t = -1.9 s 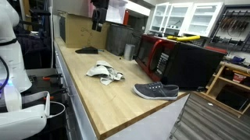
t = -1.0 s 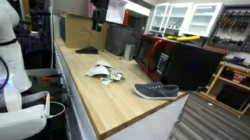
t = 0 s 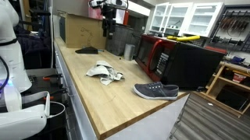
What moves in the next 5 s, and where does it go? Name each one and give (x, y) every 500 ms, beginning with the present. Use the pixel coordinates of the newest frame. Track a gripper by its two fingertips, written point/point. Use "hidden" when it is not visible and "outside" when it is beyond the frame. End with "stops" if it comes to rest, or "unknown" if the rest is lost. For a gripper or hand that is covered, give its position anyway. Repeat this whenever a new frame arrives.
gripper: (110, 39)/(105, 37) (114, 50)/(108, 47) (109, 57)/(104, 53) (105, 61)/(101, 56) (106, 60)/(102, 56) (101, 64)/(98, 59) (101, 68)/(99, 62) (100, 69)/(99, 62) (101, 67)/(100, 62) (101, 65)/(101, 64) (100, 63)/(100, 63)

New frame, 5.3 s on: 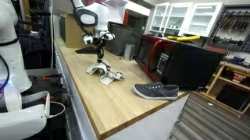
white cloth tote bag: (105, 72) (105, 71) (105, 71) (105, 70) (106, 68) (107, 66) (107, 66) (107, 68) stops
gripper: (100, 62)/(100, 62) (100, 60)/(100, 59) (102, 57)/(101, 57) (106, 54)/(106, 54) (107, 55)/(107, 55) (111, 48)/(111, 48) (113, 46)/(111, 47) (115, 43)/(108, 45) (116, 51)/(107, 51) (113, 57)/(106, 55) (111, 62)/(104, 59)

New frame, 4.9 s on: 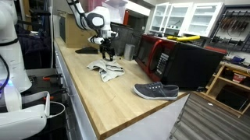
gripper: (112, 61)/(105, 58) (112, 64)/(106, 60) (112, 67)/(108, 63) (111, 65)/(110, 65) (114, 58)/(114, 58) (124, 52)/(124, 52) (132, 52)/(130, 50) (128, 54)/(123, 51) (118, 62)/(116, 58) (114, 68)/(113, 63) (112, 71)/(112, 65)

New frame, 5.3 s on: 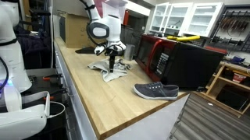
gripper: (112, 72)/(112, 66) (112, 72)/(113, 66) (113, 71)/(113, 65) (114, 70)/(114, 64) (113, 68)/(113, 62) (114, 64)/(114, 58) (115, 62)/(115, 55) (115, 62)/(115, 56) (115, 60)/(115, 58) (114, 58)/(114, 57) (105, 52)/(105, 51)

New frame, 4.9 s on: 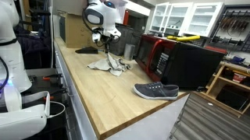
white cloth tote bag: (110, 65) (102, 61) (94, 56) (88, 57) (88, 57) (88, 57) (88, 57) (88, 57) (88, 57) (88, 57) (90, 57)
gripper: (106, 53)/(106, 53) (91, 44)/(91, 44) (74, 37)/(74, 37) (66, 33)/(66, 31) (80, 39)/(77, 32) (101, 50)/(95, 44) (111, 58)/(103, 53) (115, 59)/(106, 56) (113, 63)/(107, 61) (110, 62)/(109, 62) (113, 59)/(112, 58)

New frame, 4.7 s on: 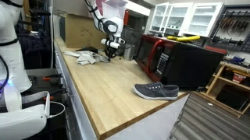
white cloth tote bag: (88, 57) (93, 57) (107, 61) (107, 64) stops
gripper: (109, 61)/(109, 61) (120, 55)/(119, 54) (134, 50)/(133, 50) (138, 47)/(133, 47) (126, 50)/(117, 49) (109, 61)/(100, 59) (102, 64)/(93, 60) (100, 67)/(92, 65) (99, 69)/(95, 68) (98, 66)/(98, 66) (94, 58)/(94, 58)

